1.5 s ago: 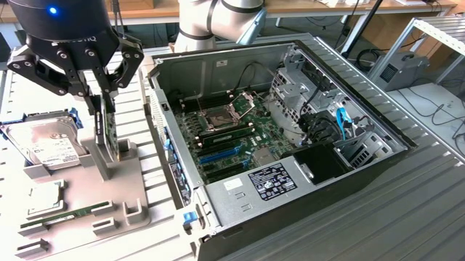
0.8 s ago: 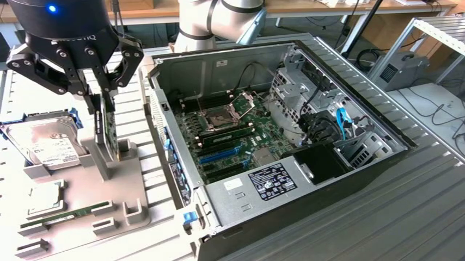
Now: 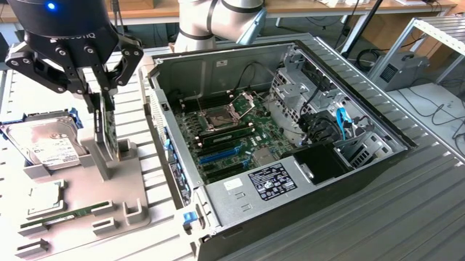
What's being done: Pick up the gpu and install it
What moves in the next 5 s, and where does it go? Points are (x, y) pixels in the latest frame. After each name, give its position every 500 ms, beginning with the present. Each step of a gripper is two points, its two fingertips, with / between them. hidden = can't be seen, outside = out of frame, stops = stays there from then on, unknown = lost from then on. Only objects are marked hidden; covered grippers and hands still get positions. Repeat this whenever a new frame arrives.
graphics card: (105, 124) (105, 123) (105, 121) (104, 120) (103, 118) (102, 116) (102, 115) (103, 114) (108, 113) (113, 112) (118, 111)
gripper: (110, 107)/(97, 109) (110, 106)/(97, 108) (109, 104)/(96, 106) (108, 102)/(95, 104) (108, 100)/(95, 102) (107, 98)/(94, 100) (107, 97)/(93, 99) (107, 97)/(94, 99) (113, 96)/(100, 98) (119, 95)/(106, 97) (123, 95)/(110, 96)

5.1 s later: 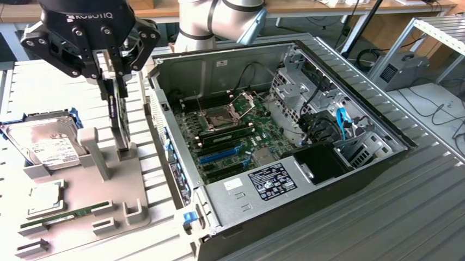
graphics card: (118, 111) (122, 110) (125, 110) (128, 109) (132, 108) (135, 108) (139, 107) (143, 107) (146, 106) (148, 106) (150, 106)
gripper: (123, 94)/(110, 96) (125, 94)/(113, 96) (128, 94)/(116, 95) (132, 93)/(120, 95) (135, 93)/(123, 94) (140, 92)/(128, 93) (144, 91)/(132, 93) (146, 91)/(135, 93) (149, 91)/(137, 92) (151, 91)/(139, 92) (153, 90)/(141, 92)

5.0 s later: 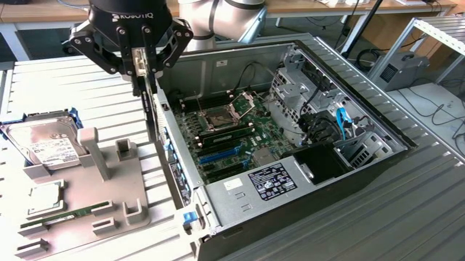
graphics card: (150, 106) (151, 105) (153, 105) (156, 105) (158, 105) (160, 105) (162, 104) (165, 104) (169, 104) (172, 104) (175, 104)
gripper: (153, 90)/(141, 92) (155, 90)/(143, 92) (157, 90)/(145, 92) (159, 90)/(147, 92) (161, 90)/(150, 91) (163, 90)/(151, 91) (164, 90)/(153, 91) (168, 90)/(156, 91) (171, 90)/(160, 92) (174, 90)/(163, 92) (178, 90)/(167, 92)

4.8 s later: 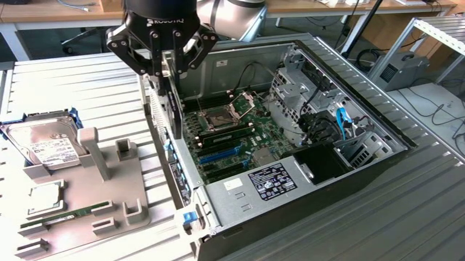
graphics card: (174, 104) (177, 104) (180, 104) (183, 104) (186, 104) (189, 104) (191, 104) (194, 105) (197, 105) (199, 105) (201, 105)
gripper: (176, 90)/(165, 92) (179, 90)/(169, 92) (182, 90)/(171, 92) (185, 90)/(174, 92) (187, 90)/(177, 91) (190, 90)/(180, 91) (193, 90)/(183, 91) (195, 90)/(185, 91) (198, 90)/(188, 91) stops

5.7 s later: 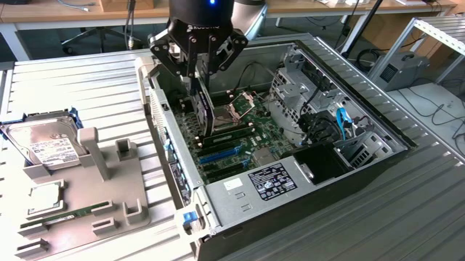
graphics card: (203, 105) (205, 105) (207, 105) (209, 105) (211, 106) (213, 106) (215, 106) (217, 106) (219, 107) (221, 107) (222, 107)
gripper: (204, 90)/(195, 91) (207, 90)/(197, 91) (208, 90)/(199, 92) (210, 90)/(200, 92) (212, 90)/(202, 92) (214, 90)/(204, 92) (215, 91)/(206, 92) (216, 91)/(207, 93) (219, 92)/(209, 93) (220, 93)/(211, 94) (222, 93)/(213, 94)

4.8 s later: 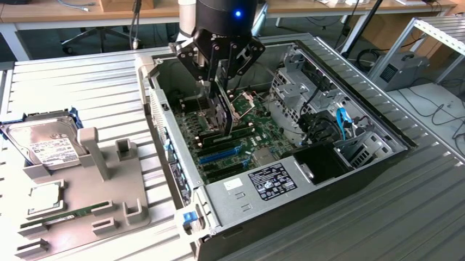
graphics card: (222, 107) (223, 108) (225, 108) (227, 109) (229, 109) (232, 109) (234, 109) (236, 109) (237, 109) stops
gripper: (221, 93)/(212, 94) (223, 93)/(214, 95) (225, 94)/(216, 95) (227, 94)/(218, 96) (229, 95)/(221, 96) (231, 95)/(223, 96) (234, 95)/(225, 97) (235, 95)/(227, 97) (237, 96)/(229, 97) stops

